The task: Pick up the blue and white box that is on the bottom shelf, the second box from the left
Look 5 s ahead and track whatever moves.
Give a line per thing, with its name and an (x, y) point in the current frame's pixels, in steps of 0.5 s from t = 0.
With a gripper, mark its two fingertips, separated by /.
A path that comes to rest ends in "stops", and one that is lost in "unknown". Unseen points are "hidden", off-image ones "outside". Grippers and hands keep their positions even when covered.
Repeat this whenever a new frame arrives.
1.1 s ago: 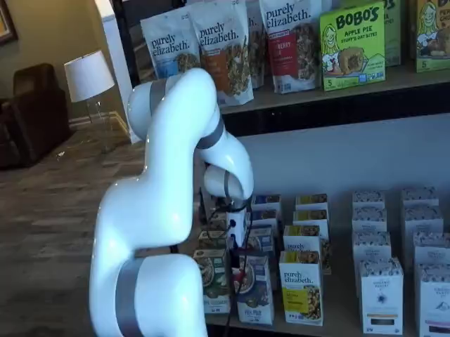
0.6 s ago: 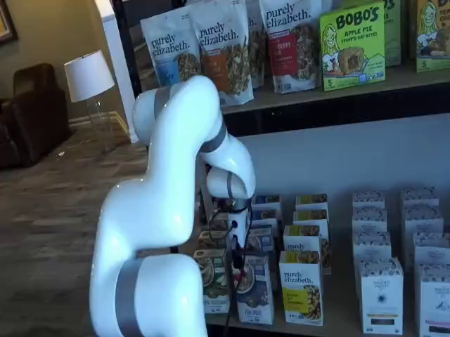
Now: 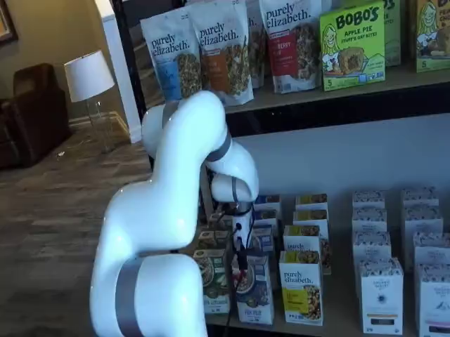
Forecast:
blue and white oatmeal box: (253, 289) (253, 289) (253, 289) (253, 289) (253, 289) (253, 289) (252, 289) (252, 289) (250, 289) (245, 290) (243, 284)
gripper: (243, 266)/(248, 246) (246, 270)/(251, 252) (248, 276)/(253, 258) (248, 278)/(253, 260) (248, 278)/(252, 263) (247, 279)/(251, 266) (247, 279)/(250, 268) (247, 279)/(249, 269) (244, 280)/(247, 270) (238, 281)/(241, 270) (236, 275)/(239, 264)

